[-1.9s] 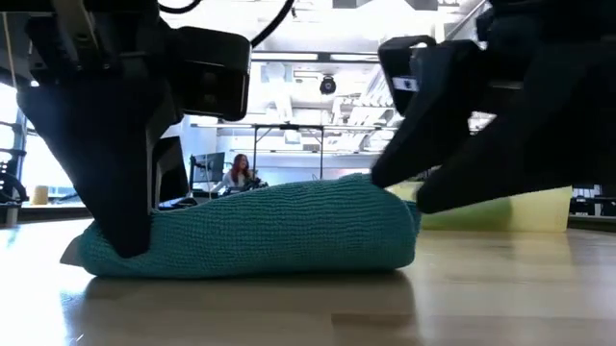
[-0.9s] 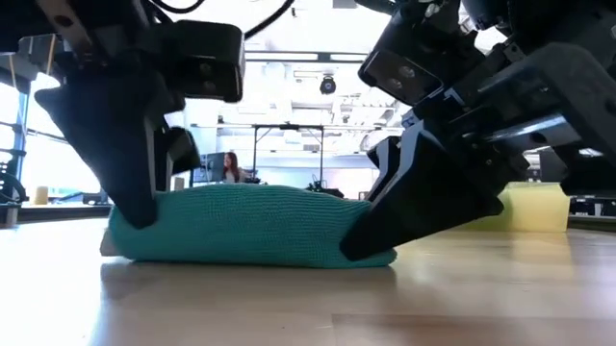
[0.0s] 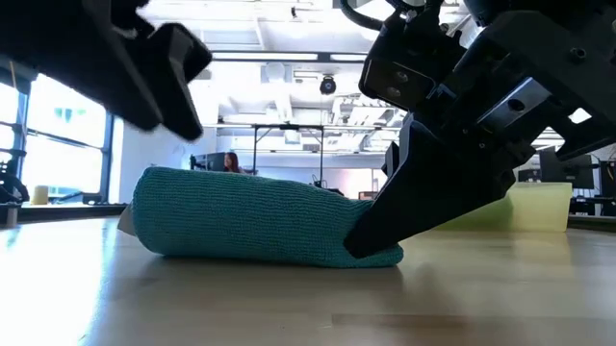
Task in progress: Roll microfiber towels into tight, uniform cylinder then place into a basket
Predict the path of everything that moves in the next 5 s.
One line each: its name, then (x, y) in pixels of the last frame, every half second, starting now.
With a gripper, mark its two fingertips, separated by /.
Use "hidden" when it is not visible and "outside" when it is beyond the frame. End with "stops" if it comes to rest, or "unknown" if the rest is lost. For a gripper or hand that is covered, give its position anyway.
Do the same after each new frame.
rolled teal microfiber towel: (260, 220) (275, 222) (291, 225) (301, 226) (302, 227) (303, 227) (306, 228) (311, 228) (316, 228) (412, 171) (461, 86)
left gripper: (150, 128)/(194, 138) (170, 178)/(205, 180) (190, 229)/(215, 221) (203, 260)/(222, 246) (204, 260)/(223, 246) (205, 260)/(224, 247) (206, 255)/(225, 241) (206, 240)/(224, 227) (206, 225)/(222, 213) (226, 136)/(233, 131) (242, 122)/(250, 116)
right gripper: (350, 251)/(356, 235) (353, 186)/(354, 176) (356, 121)/(351, 116) (348, 99)/(339, 95) (323, 141)/(312, 130) (297, 183)/(285, 165) (287, 216)/(278, 194) (300, 233)/(298, 214) (313, 251)/(318, 234) (414, 175)/(408, 163) (461, 93)/(455, 85)

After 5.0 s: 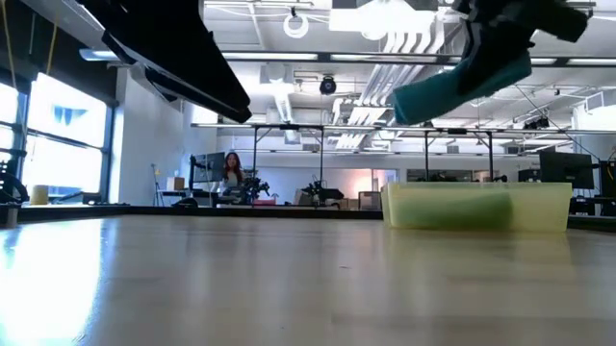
rolled teal microfiber towel: (461, 86) (460, 124) (459, 161) (458, 191) stops
left gripper: (242, 122)/(250, 116) (253, 125)/(262, 118) (264, 128)/(274, 119) (272, 130)/(284, 120) (272, 131)/(284, 121) (250, 107)/(259, 99) (210, 68)/(217, 63) (196, 60)/(202, 55) (182, 52)/(188, 47) (179, 47)/(184, 42) (200, 58)/(207, 49)
right gripper: (461, 93)/(455, 85) (459, 130)/(452, 122) (456, 166)/(448, 160) (455, 195)/(444, 191) (447, 178)/(434, 174) (421, 130)/(416, 126) (418, 111)/(413, 105) (439, 142)/(437, 131) (460, 172)/(461, 156) (476, 189)/(478, 177) (484, 195)/(484, 189)

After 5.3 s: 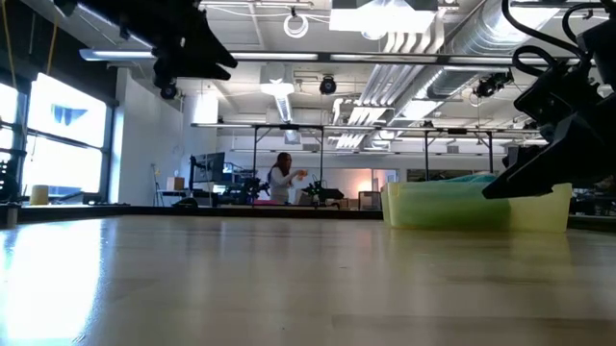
left gripper: (229, 78)/(238, 64) (193, 109)/(202, 98) (169, 137)/(179, 129) (169, 137)/(179, 129) (167, 111)/(174, 100) (151, 86)/(158, 73) (143, 90)/(151, 77) (135, 93)/(144, 82) stops
right gripper: (484, 196)/(483, 190) (486, 199)/(484, 193) (489, 194)/(486, 188) (494, 152)/(490, 146) (520, 60)/(491, 94) (499, 42)/(478, 80) (501, 79)/(482, 92) (504, 115)/(486, 105) (525, 130)/(504, 118) (532, 130)/(510, 119) (532, 130)/(510, 119)

